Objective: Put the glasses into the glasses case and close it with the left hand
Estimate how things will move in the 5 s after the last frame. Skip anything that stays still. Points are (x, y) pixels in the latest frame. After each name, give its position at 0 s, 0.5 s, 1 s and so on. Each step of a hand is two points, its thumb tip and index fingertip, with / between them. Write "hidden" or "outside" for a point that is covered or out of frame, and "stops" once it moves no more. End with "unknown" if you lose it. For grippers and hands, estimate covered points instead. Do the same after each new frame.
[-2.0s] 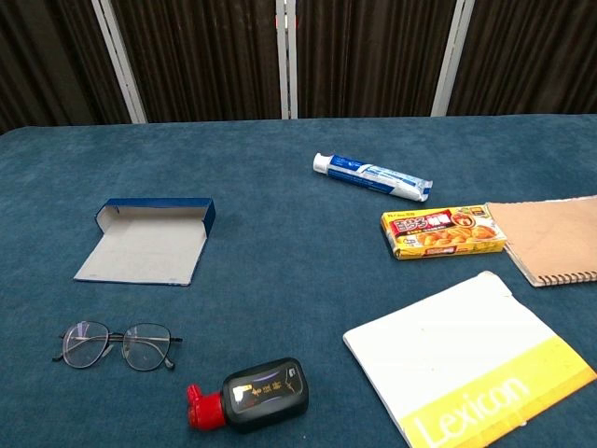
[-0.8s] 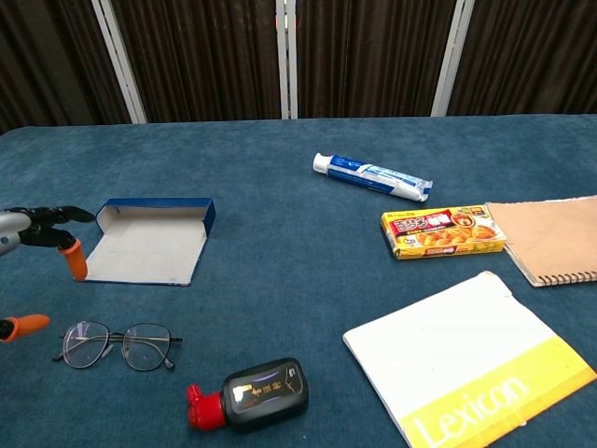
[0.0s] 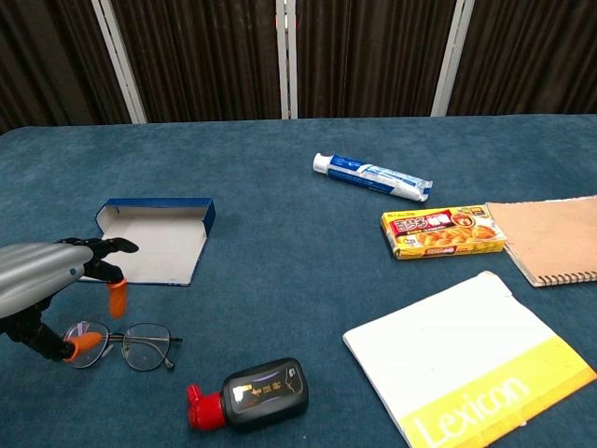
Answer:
thin-framed glasses: (117, 345) (117, 345) (115, 346) (120, 318) (134, 251) (142, 219) (153, 224) (159, 231) (160, 230) (164, 226) (163, 224)
left robot hand: (101, 336)/(117, 316) (113, 342)/(126, 327) (116, 341)/(122, 333) (120, 312)/(122, 308) (132, 248)/(133, 244) (144, 215)/(145, 212) (151, 221)/(157, 203) (147, 235)/(177, 161) (158, 235)/(190, 156) (165, 227)/(193, 152) (164, 217)/(189, 144)

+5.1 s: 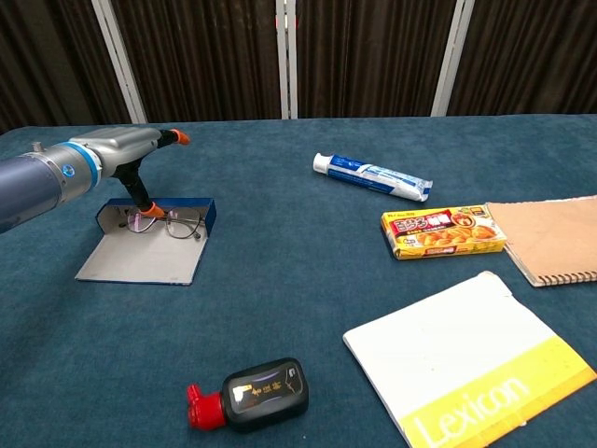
thin-framed glasses: (163, 223) (163, 223) (163, 223) (163, 223) (163, 223) (163, 223) (164, 222) (168, 216) (169, 214) (166, 219) (143, 250)
blue glasses case: (149, 240) (149, 240) (149, 240) (149, 240) (149, 240) (150, 239) (150, 237) (156, 228) (161, 218) (160, 223) (135, 251)
left robot hand: (164, 215)/(188, 142) (140, 234)/(177, 150) (107, 267)/(142, 209) (121, 282)/(147, 242) (128, 285)/(153, 247) (129, 285)/(155, 250) (129, 282)/(152, 249) (128, 264)/(147, 240) (135, 236)/(149, 221) (132, 241)/(132, 234) (98, 254)/(101, 248)

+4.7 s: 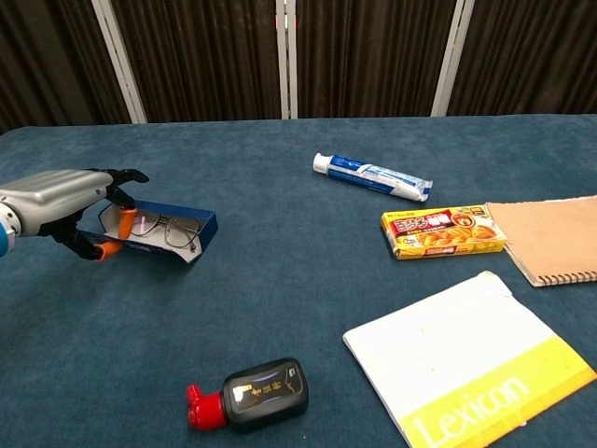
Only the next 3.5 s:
thin-framed glasses: (161, 229) (131, 264) hidden hidden hidden hidden hidden hidden
blue glasses case: (154, 231) (122, 264) stops
left robot hand: (121, 245)/(123, 238) (82, 260)/(86, 254) (114, 250)/(121, 242) (114, 268)/(147, 216) (117, 282)/(164, 208) (125, 286)/(158, 238) (100, 263)/(142, 188) (67, 226)/(111, 122)

